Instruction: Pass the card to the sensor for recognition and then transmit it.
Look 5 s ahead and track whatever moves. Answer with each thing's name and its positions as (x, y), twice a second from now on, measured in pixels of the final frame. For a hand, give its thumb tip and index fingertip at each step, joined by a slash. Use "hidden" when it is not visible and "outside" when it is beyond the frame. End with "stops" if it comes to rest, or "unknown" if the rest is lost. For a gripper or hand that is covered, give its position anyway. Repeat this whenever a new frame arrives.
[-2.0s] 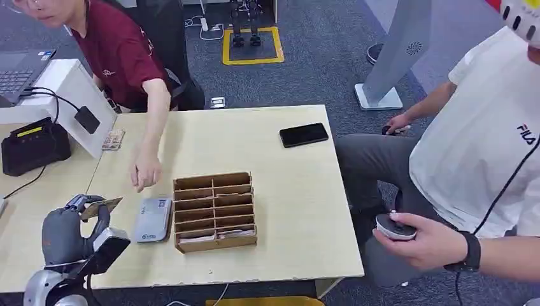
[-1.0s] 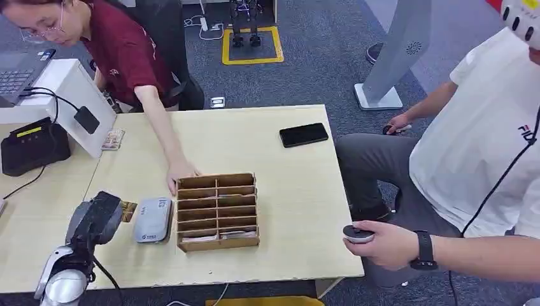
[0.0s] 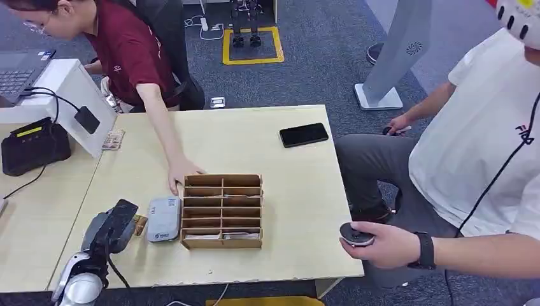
gold printed card: (132, 222) (119, 209) (129, 214) (141, 218) (144, 208) (146, 209) (150, 212) (143, 207) (143, 205) (138, 196) (121, 173)
white and black VR controller: (359, 237) (371, 226) (365, 210) (357, 203) (347, 208) (343, 212) (344, 212) (343, 212) (344, 212) (346, 203) (349, 180)
robot hand: (132, 221)/(125, 215) (117, 209)/(106, 203) (127, 213)/(116, 207) (139, 216)/(129, 210) (142, 207)/(133, 201) (145, 208)/(137, 202) (149, 210)/(141, 203) (142, 206)/(134, 199) (142, 206)/(134, 197) (137, 197)/(129, 187) (121, 174)/(112, 165)
left hand of person in red: (176, 194)/(188, 185) (176, 194)/(188, 185) (171, 178)/(181, 180) (166, 166)/(175, 176) (164, 166)/(172, 176) (155, 186)/(176, 187) (155, 195)/(175, 201) (155, 197)/(175, 208) (155, 198)/(176, 209) (152, 191)/(171, 201) (148, 171)/(158, 183)
right hand of person in red: (84, 67)/(81, 71) (85, 67)/(82, 71) (87, 61)/(83, 66) (88, 57)/(83, 62) (89, 59)/(85, 64) (96, 76)/(92, 82) (96, 87)/(92, 92) outside outside outside outside
left hand of person in white: (352, 225)/(341, 240) (365, 215)/(350, 226) (360, 198)/(347, 210) (351, 191)/(341, 204) (341, 197)/(332, 211) (337, 201)/(328, 215) (339, 201)/(329, 216) (337, 202)/(328, 216) (338, 202)/(329, 216) (342, 193)/(330, 206) (348, 169)/(331, 179)

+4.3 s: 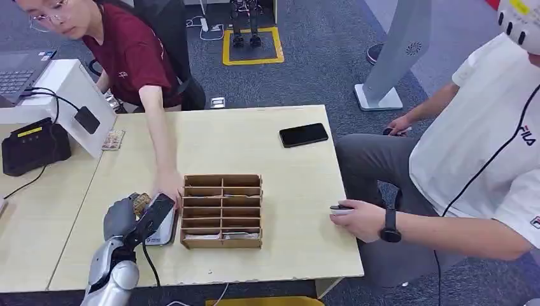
gold printed card: (144, 205) (128, 182) (111, 159) (94, 135) (91, 129) (93, 129) (105, 135) (111, 139) stops
white and black VR controller: (344, 212) (348, 189) (351, 167) (354, 144) (351, 147) (359, 155) (400, 144) (425, 133) (428, 131) (427, 132) (422, 137)
robot hand: (143, 206)/(136, 196) (127, 183)/(119, 174) (112, 160)/(102, 152) (97, 137)/(85, 129) (94, 131)/(84, 122) (98, 132)/(88, 120) (105, 150)/(84, 108) (127, 178)/(111, 121) (160, 209)/(163, 153) (183, 228)/(201, 181) (190, 236)/(210, 190)
left hand of person in red: (154, 199)/(176, 208) (150, 179)/(163, 190) (145, 160)/(151, 172) (140, 140)/(138, 155) (116, 127)/(114, 135) (111, 125)/(109, 130) (117, 127)/(115, 136) (118, 128)/(117, 138) (115, 129)/(119, 138) (112, 129)/(114, 138) (112, 129)/(112, 137)
left hand of person in white: (339, 202)/(330, 216) (346, 178)/(331, 190) (352, 155)/(332, 163) (359, 131)/(333, 136) (356, 135)/(328, 141) (364, 143)/(334, 150) (403, 134)/(377, 138) (426, 124)/(406, 127) (430, 120)/(412, 123) (429, 121)/(411, 125) (424, 126)/(405, 131)

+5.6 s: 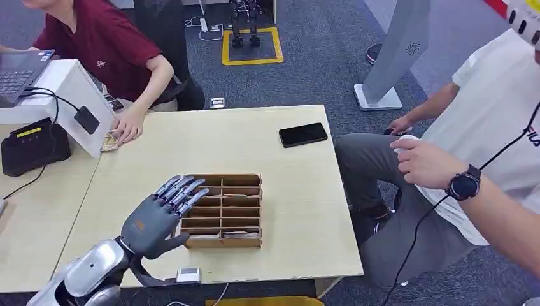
white and black VR controller: (409, 148) (405, 149) (401, 145) (393, 145) (382, 150) (376, 153) (379, 147) (382, 141) (379, 142) stops
robot hand: (188, 235)/(208, 190) (185, 237)/(201, 190) (185, 236)/(199, 189) (188, 232)/(196, 180) (192, 230)/(196, 176) (192, 226)/(193, 171) (187, 222)/(186, 167) (186, 221)/(186, 166) (188, 219)/(189, 164) stops
left hand of person in red: (113, 128)/(114, 138) (112, 129)/(114, 137) (112, 129)/(114, 137) (111, 129)/(114, 136) (111, 129)/(114, 136) (111, 129)/(115, 137) (156, 134)/(165, 138) (224, 143)/(241, 142) (227, 148)/(246, 147) (230, 154)/(250, 153) (227, 155)/(251, 154)
left hand of person in white: (412, 139)/(391, 145) (408, 141)/(386, 147) (404, 137)/(381, 142) (397, 137)/(373, 143) (388, 141)/(364, 148) (383, 143)/(358, 150) (386, 136)/(360, 144) (390, 130)/(363, 137) (387, 133)/(361, 139) stops

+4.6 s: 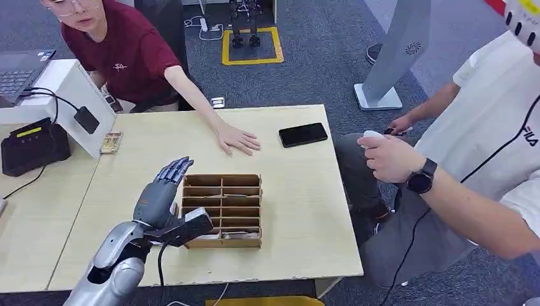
gold printed card: (202, 199) (202, 199) (202, 199) (201, 198) (199, 198) (198, 197) (198, 197) (197, 198) (196, 196) (193, 191) (190, 187)
white and black VR controller: (375, 144) (377, 145) (378, 145) (379, 146) (379, 147) (380, 148) (381, 147) (391, 140) (401, 133) (393, 134) (385, 134)
robot hand: (191, 216)/(192, 161) (190, 216)/(190, 160) (189, 215)/(188, 159) (189, 207)/(187, 167) (190, 199)/(186, 175) (190, 191)/(185, 183) (190, 191)/(185, 183) (190, 192)/(185, 183) (188, 190)/(184, 181) (185, 185)/(181, 177) (181, 180)/(179, 172)
left hand of person in red: (230, 155)/(251, 154) (226, 156)/(251, 154) (222, 156)/(251, 154) (224, 156)/(251, 154) (226, 156)/(251, 154) (228, 156)/(251, 154) (227, 155)/(251, 154) (218, 153)/(240, 154) (197, 150)/(217, 154) (173, 146)/(198, 153) (149, 142)/(180, 152)
left hand of person in white: (384, 135)/(358, 141) (385, 136)/(359, 142) (386, 136)/(361, 143) (386, 137)/(363, 145) (387, 138)/(364, 146) (387, 139)/(366, 148) (388, 138)/(367, 147) (399, 132)/(376, 138) (409, 123)/(384, 129) (401, 123)/(374, 131) (394, 122)/(365, 132)

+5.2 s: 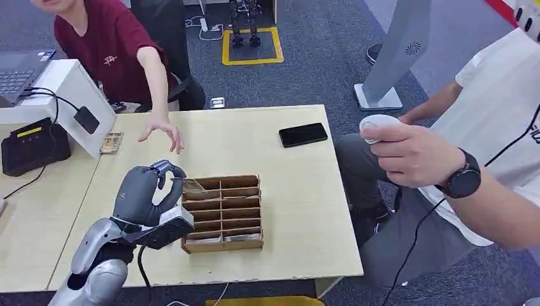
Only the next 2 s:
gold printed card: (189, 185) (136, 139) (103, 118) (105, 123) (117, 133)
white and black VR controller: (382, 134) (377, 138) (376, 142) (410, 172) (454, 210)
robot hand: (180, 178)/(178, 170) (126, 135)/(127, 125) (97, 114)/(97, 104) (98, 128)/(84, 97) (106, 148)/(76, 89)
left hand of person in red: (139, 140)/(172, 151) (134, 132)/(155, 156) (118, 121)/(125, 137) (114, 121)/(112, 128) (121, 128)/(116, 134)
left hand of person in white: (391, 122)/(361, 133) (386, 125)/(356, 138) (385, 128)/(353, 138) (422, 159)/(386, 168) (470, 199)/(431, 209)

